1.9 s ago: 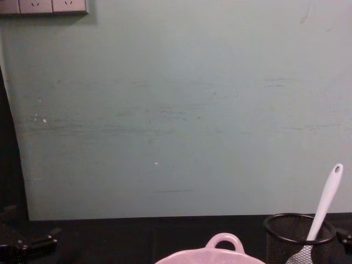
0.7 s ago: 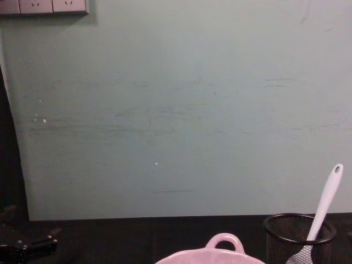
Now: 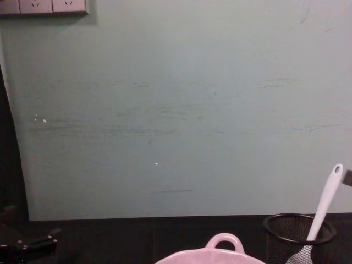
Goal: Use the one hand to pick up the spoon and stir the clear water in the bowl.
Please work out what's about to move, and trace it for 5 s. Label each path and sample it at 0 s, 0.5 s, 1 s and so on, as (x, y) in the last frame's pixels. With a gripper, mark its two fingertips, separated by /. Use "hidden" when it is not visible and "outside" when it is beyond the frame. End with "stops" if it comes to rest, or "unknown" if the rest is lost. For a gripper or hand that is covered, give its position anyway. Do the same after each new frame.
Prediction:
white silicone spatula: (314, 232) (314, 232) (312, 228) (310, 224) (308, 201) (308, 174) (307, 152) (307, 154) (282, 138) (238, 180) (194, 221)
robot's right gripper: (346, 178)/outside (315, 175)/(337, 199) (316, 179)/(329, 193) (323, 178)/(327, 182) (321, 152)/(324, 152) (308, 98)/(312, 97) (308, 98)/(312, 98) (309, 100)/(312, 99) (283, 83)/(287, 82) (213, 120)/(217, 119) (193, 170)/(197, 168)

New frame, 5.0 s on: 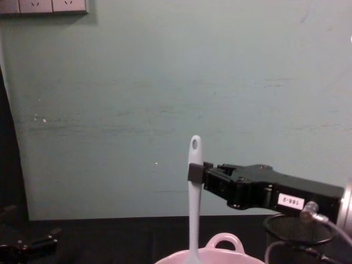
white silicone spatula: (194, 221) (212, 220) (224, 227) (184, 234) (218, 225) (241, 223) (203, 234) (191, 227) (227, 216) (226, 225) (193, 229)
robot's right gripper: (193, 170)/(197, 168) (209, 172)/(213, 171) (222, 175)/(226, 173) (180, 182)/(185, 179) (205, 177)/(209, 175) (242, 173)/(246, 171) (199, 183)/(204, 181) (183, 179)/(188, 177) (229, 169)/(233, 168) (233, 175)/(238, 173) (187, 180)/(191, 178)

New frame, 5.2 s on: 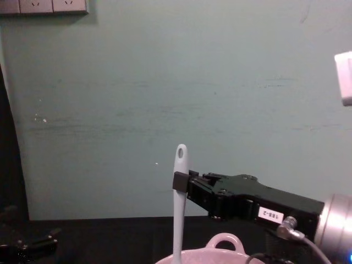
white silicone spatula: (178, 230) (213, 217) (202, 221) (191, 224) (192, 224) (229, 222) (214, 231) (204, 231) (216, 224) (241, 223) (214, 227)
robot's right gripper: (177, 179)/(182, 177) (212, 171)/(217, 170) (223, 181)/(228, 179) (181, 185)/(186, 182) (189, 178)/(193, 176) (236, 172)/(241, 171) (213, 181)/(217, 178) (178, 182)/(183, 179) (203, 178)/(208, 176) (243, 176)/(247, 174) (205, 185)/(210, 183)

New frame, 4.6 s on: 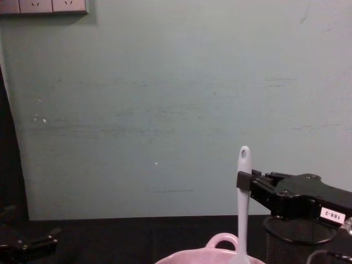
white silicone spatula: (243, 225) (207, 228) (200, 226) (233, 217) (221, 233) (192, 238) (196, 234) (223, 229) (209, 222) (212, 190) (260, 153)
robot's right gripper: (241, 178)/(246, 176) (195, 184)/(200, 181) (188, 180)/(193, 178) (235, 172)/(239, 171) (223, 184)/(227, 181) (180, 190)/(185, 188) (202, 179)/(206, 177) (221, 182)/(226, 180) (187, 188)/(192, 185) (213, 134)/(217, 132) (256, 96)/(260, 95)

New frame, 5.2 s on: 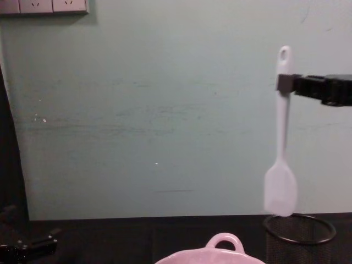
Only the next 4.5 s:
white silicone spatula: (282, 137) (310, 167) (308, 193) (308, 218) (317, 229) stops
robot's right gripper: (283, 82)/(287, 81) (311, 115)/(314, 115) (304, 158)/(307, 158) (314, 166)/(318, 167) (328, 184)/(341, 191) (331, 194)/outside (350, 206)/outside outside stops

